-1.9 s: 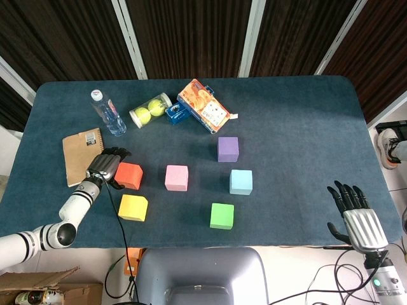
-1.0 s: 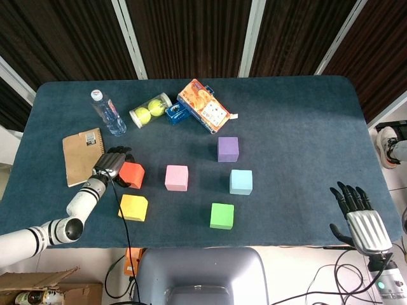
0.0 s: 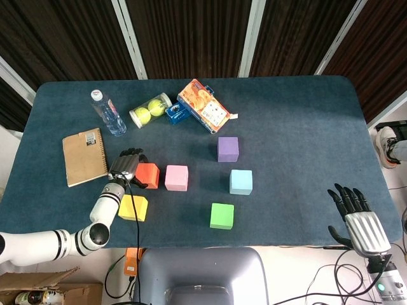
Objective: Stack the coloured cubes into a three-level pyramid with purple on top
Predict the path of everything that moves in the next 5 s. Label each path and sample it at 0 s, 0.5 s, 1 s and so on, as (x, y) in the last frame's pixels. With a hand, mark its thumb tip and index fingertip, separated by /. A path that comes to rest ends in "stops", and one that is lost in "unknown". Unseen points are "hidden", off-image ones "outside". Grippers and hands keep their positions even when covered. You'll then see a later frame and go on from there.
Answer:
orange cube: (146, 175) (151, 177) (154, 176) (157, 176) stops
left robot hand: (148, 186)/(148, 163) (153, 186)/(153, 163) (155, 186)/(155, 163) (160, 185)/(160, 162) (162, 186)/(161, 163) (162, 186)/(161, 163) (162, 188)/(163, 163) (155, 195)/(160, 159) (87, 220)/(85, 177) (18, 247)/(6, 201) (11, 252)/(1, 195)
right robot hand: (329, 226)/(328, 189) (328, 226)/(327, 189) (329, 226)/(328, 189) (330, 226)/(329, 189) (332, 226)/(331, 189) (332, 225)/(332, 188) (333, 225)/(333, 188) (331, 225)/(330, 189) (305, 208)/(303, 173) (270, 190)/(266, 156) (238, 194)/(233, 163)

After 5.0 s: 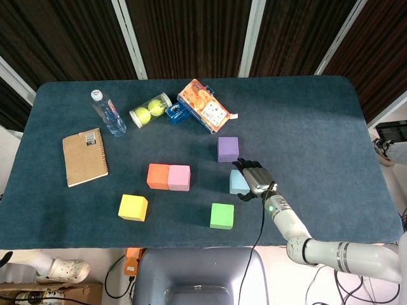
light blue cube: (241, 182) (241, 182) (238, 181) (217, 176) (212, 178) (211, 177) (207, 178) (200, 179) (195, 179) stops
right robot hand: (238, 194)/(233, 163) (243, 194)/(238, 168) (240, 191)/(237, 168) (219, 187)/(217, 162) (214, 188)/(212, 165) (212, 187)/(211, 163) (208, 188)/(207, 164) (201, 189)/(199, 165) (196, 189)/(195, 165) stops

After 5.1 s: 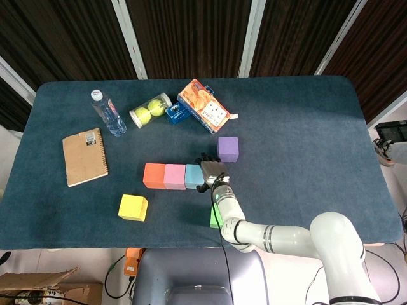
left robot hand: (11, 252)/(0, 197) (11, 252)/(0, 197) (11, 252)/(0, 197) (10, 252)/(0, 197) (12, 252)/(1, 200) (29, 253)/(19, 208) (72, 242)/(72, 198) (101, 228)/(106, 189) (120, 225)/(128, 189) (132, 223)/(137, 193) (134, 215)/(137, 188)
right robot hand: (197, 187)/(195, 162) (196, 187)/(195, 163) (195, 187)/(193, 164) (193, 188)/(192, 163) (196, 187)/(194, 156) (222, 180)/(218, 146) (274, 190)/(271, 153) (309, 207)/(311, 169) (314, 212)/(316, 175) (313, 214)/(313, 176) (312, 215)/(311, 177)

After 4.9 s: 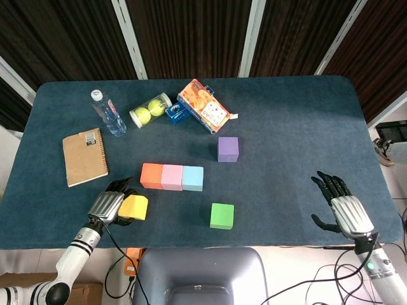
yellow cube: (134, 207) (137, 184) (149, 173) (158, 167) stops
left robot hand: (134, 220)/(136, 193) (137, 198)/(141, 169) (149, 185)/(152, 158) (158, 178)/(161, 152) (160, 179)/(162, 154) (160, 180)/(162, 155) (158, 178)/(161, 153) (157, 177)/(162, 152) (156, 179)/(161, 154) stops

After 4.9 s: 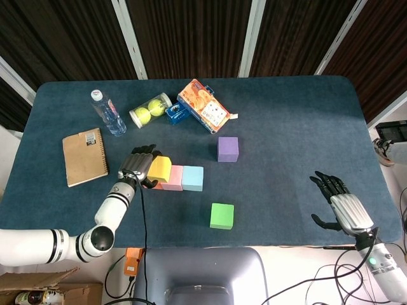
robot's left hand: (155, 166) (157, 166) (159, 165) (159, 163) (158, 162) (158, 161) (159, 159) (159, 159) (159, 160) stops

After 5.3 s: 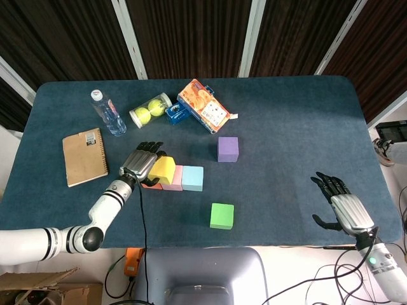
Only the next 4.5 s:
left robot hand: (159, 179)/(166, 155) (156, 184)/(165, 156) (156, 186)/(167, 156) (166, 185)/(173, 154) (173, 183)/(178, 151) (174, 181)/(178, 149) (175, 182)/(179, 150) (176, 182)/(180, 149) (177, 182)/(182, 149) (159, 200)/(169, 161)

